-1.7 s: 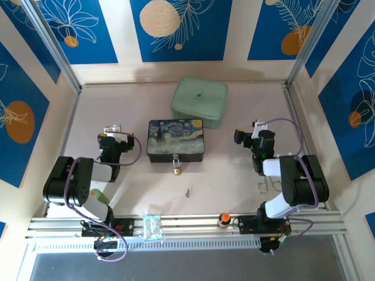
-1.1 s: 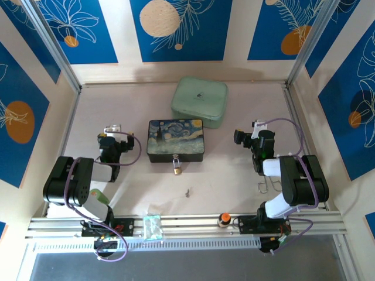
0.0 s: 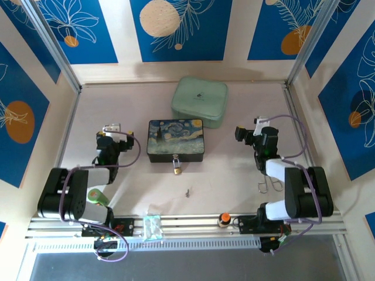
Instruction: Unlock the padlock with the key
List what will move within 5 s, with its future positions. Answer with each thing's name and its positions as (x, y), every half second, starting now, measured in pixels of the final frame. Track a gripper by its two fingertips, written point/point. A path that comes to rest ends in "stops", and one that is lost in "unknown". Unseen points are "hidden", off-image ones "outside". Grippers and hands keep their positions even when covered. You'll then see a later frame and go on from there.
small metal key: (187, 193) (187, 193) (187, 193) (187, 193) hidden hidden hidden hidden hidden (181, 178) (183, 177)
robot's left gripper: (107, 132)/(128, 132) (109, 119)/(129, 117) (131, 129)/(144, 126) (127, 147)/(142, 141) (132, 161)/(145, 152) (136, 163)/(147, 155) (136, 166)/(145, 159) (137, 168)/(146, 161) (147, 162)/(153, 160) (171, 167)/(175, 168) (180, 169)/(182, 170)
robot's right gripper: (241, 127)/(261, 128) (243, 120)/(261, 125) (208, 144)/(226, 143) (190, 166)/(209, 162) (183, 184)/(199, 181) (184, 190)/(194, 189) (188, 194)/(195, 193) (188, 192)/(188, 192) (185, 187)/(185, 187) (182, 179)/(182, 179) (186, 178)/(186, 178)

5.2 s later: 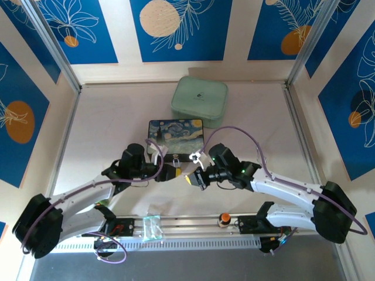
small metal key: (185, 176) hidden hidden (199, 190) hidden hidden (197, 189) hidden hidden hidden hidden
robot's left gripper: (178, 171)/(180, 172) (170, 172)/(174, 173) (168, 169)/(172, 170) (168, 169)/(173, 170) (169, 169)/(173, 169) (168, 170)/(172, 170) stops
robot's right gripper: (188, 178)/(188, 178) (192, 185)/(192, 185) (196, 191)/(199, 188) (193, 185)/(202, 181) (198, 191)/(206, 188) (196, 189)/(201, 186) (197, 187)/(197, 187) (194, 184)/(194, 184) (194, 186)/(200, 185) (190, 182)/(197, 179) (192, 187)/(197, 184)

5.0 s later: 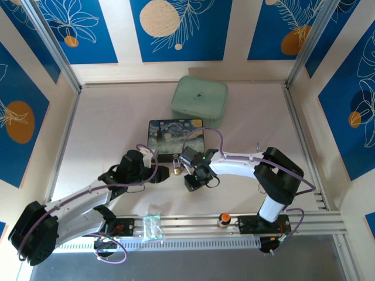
small metal key: hidden hidden (192, 189) (192, 184) (192, 180) (193, 178) (196, 179) (195, 178) (194, 177) (192, 175) (192, 173)
robot's left gripper: (165, 171)/(170, 172) (165, 171)/(170, 172) (167, 171)/(172, 170) (173, 173)/(179, 173) (185, 183)/(190, 182) (188, 180)/(193, 177) (196, 180)/(196, 180) (194, 178)/(195, 178) (198, 174)/(198, 174) (190, 176)/(190, 177) (190, 174)/(190, 175)
robot's right gripper: (192, 187)/(197, 184) (195, 185)/(195, 185) (196, 185)/(196, 185) (196, 178)/(196, 178) (197, 174)/(197, 174) (197, 172)/(197, 172) (200, 174)/(200, 174) (198, 173)/(198, 173) (200, 168)/(211, 168) (206, 155)/(212, 153) (195, 171)/(196, 166)

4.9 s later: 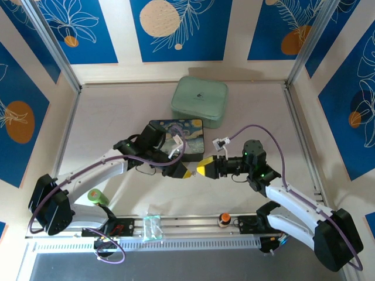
small metal key: (192, 173) (192, 172) (192, 172) (194, 171) (194, 171) (196, 167) (199, 163) (201, 163) (203, 164) (204, 171) (206, 176)
robot's left gripper: (190, 175)/(190, 175) (191, 173)/(191, 173) (191, 172)/(191, 172) (192, 171)/(192, 171) (192, 170)/(192, 170) (181, 150)/(188, 157) (165, 160)/(178, 158) (167, 167)/(179, 167) (170, 167)/(180, 168) (174, 166)/(181, 166) (181, 169)/(184, 169)
robot's right gripper: (197, 168)/(198, 164) (193, 170)/(193, 168) (193, 169)/(193, 168) (194, 171)/(194, 170) (195, 170)/(195, 170) (197, 166)/(197, 166) (201, 164)/(201, 164) (204, 164)/(204, 164) (205, 166)/(205, 166) (205, 173)/(205, 173) (207, 177)/(207, 177)

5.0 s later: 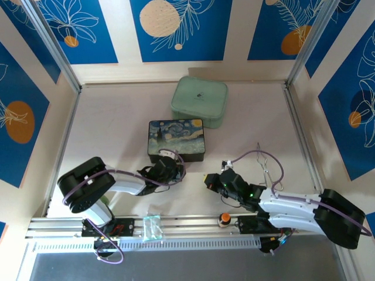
small metal key: (206, 176) (202, 175) (197, 175) (193, 174) (191, 172) (190, 172) (192, 172) (191, 168) (189, 163) (187, 161) (186, 159)
brass padlock: hidden hidden hidden (182, 167) (181, 164) (180, 162) (179, 159) (178, 157) (177, 155) (176, 152) (176, 151)
robot's left gripper: (181, 169)/(184, 169) (180, 168)/(186, 169) (183, 168)/(186, 168) (183, 173)/(185, 172) (184, 168)/(185, 167) (183, 166)/(184, 166) (183, 163)/(184, 162) (183, 160)/(184, 159) (182, 158)/(183, 157) (181, 155)/(182, 154) (181, 153)/(182, 152)
robot's right gripper: (207, 177)/(207, 177) (202, 177)/(203, 177) (199, 179)/(199, 179) (195, 176)/(195, 176) (195, 174)/(195, 174) (192, 172)/(192, 172) (194, 174)/(194, 174) (196, 163)/(196, 164) (191, 166)/(191, 166) (189, 162)/(189, 162) (187, 160)/(187, 160)

